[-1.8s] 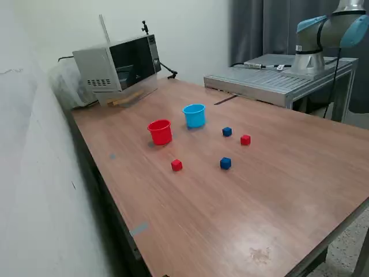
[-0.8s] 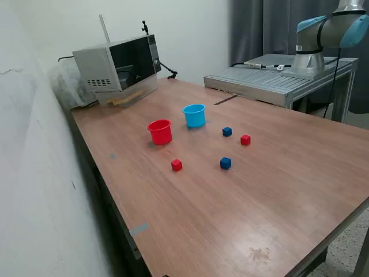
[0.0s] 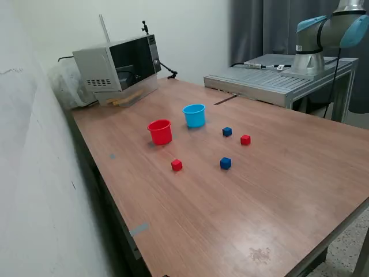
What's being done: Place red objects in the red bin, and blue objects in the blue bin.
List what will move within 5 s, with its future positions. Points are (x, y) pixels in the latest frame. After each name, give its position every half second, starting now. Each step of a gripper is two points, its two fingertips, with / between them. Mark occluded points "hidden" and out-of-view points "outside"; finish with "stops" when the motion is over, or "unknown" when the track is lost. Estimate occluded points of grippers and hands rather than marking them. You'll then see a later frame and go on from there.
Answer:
gripper: outside outside (248, 27)/(271, 25) (242, 80)/(262, 84) (233, 105)/(250, 111) (228, 114)/(242, 121) (227, 120)/(242, 127) (226, 124)/(242, 130) (219, 125)/(235, 131) (223, 130)/(223, 130) (227, 130)/(227, 130)

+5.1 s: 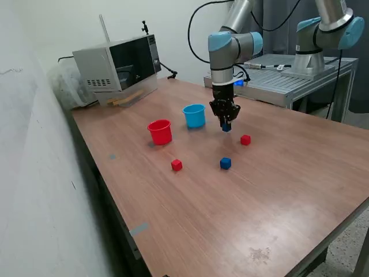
blue cube: (227, 127) (218, 104) (204, 95) (197, 97) hidden hidden hidden hidden hidden hidden hidden
gripper: (226, 127)/(226, 127) (219, 103)/(219, 103) (204, 95)/(204, 95) (194, 98)/(194, 98) (191, 98)/(191, 98) (186, 92)/(195, 97) (194, 81)/(208, 85) (235, 66)/(261, 68) (257, 79)/(290, 80) (252, 115)/(284, 118) (219, 134)/(246, 140)

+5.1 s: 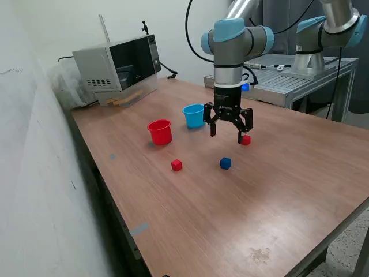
blue cube: (225, 163) (225, 163) (225, 163) (225, 163) (225, 163) (225, 163) (221, 162) (222, 131) (210, 94) (203, 88) (201, 91)
gripper: (215, 136)/(240, 142) (219, 143)/(245, 150) (225, 153)/(253, 159) (222, 159)/(249, 166) (217, 160)/(244, 168) (208, 157)/(232, 165) (221, 165)/(221, 165) (224, 147)/(224, 147) (210, 92)/(210, 92) (201, 89)/(201, 89) (201, 93)/(201, 93)

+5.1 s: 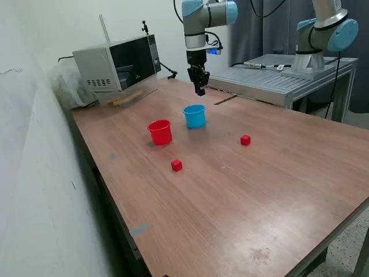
gripper: (200, 93)/(200, 93) (198, 96)/(198, 96) (195, 97)/(195, 97) (189, 91)/(199, 96) (191, 74)/(202, 78) (215, 51)/(234, 52) (247, 65)/(273, 65) (249, 103)/(275, 105) (246, 122)/(270, 125) (238, 127)/(259, 132) (236, 131)/(256, 136)

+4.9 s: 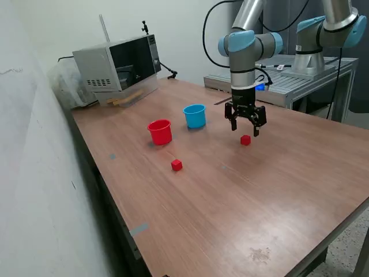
red cube: (246, 140) (246, 140) (245, 139) (236, 122) (208, 105) (177, 99) (165, 105) (161, 110) hidden hidden hidden
gripper: (236, 130)/(256, 135) (246, 138)/(246, 138) (247, 138)/(247, 138) (238, 122)/(238, 122) (207, 99)/(207, 99) (176, 98)/(176, 98) (164, 104)/(164, 104) (160, 110)/(160, 110) (160, 112)/(160, 112) (156, 104)/(164, 112) (159, 91)/(169, 98)

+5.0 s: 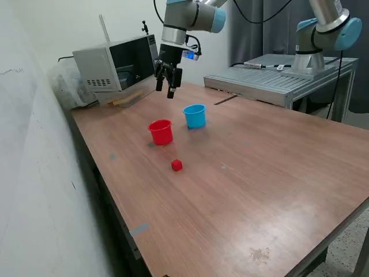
red cube: (176, 165) (176, 165) (176, 165) (176, 165) (176, 165) (176, 165) (176, 165) (176, 165) (172, 164) (169, 145) (166, 123)
gripper: (159, 91)/(169, 98) (185, 84)/(205, 90) (208, 97)/(236, 101) (203, 133)/(228, 141) (188, 146)/(209, 155) (182, 150)/(201, 160) (175, 156)/(193, 167) (166, 157)/(182, 168) (172, 168)/(172, 168) (168, 158)/(168, 158) (165, 124)/(165, 124)

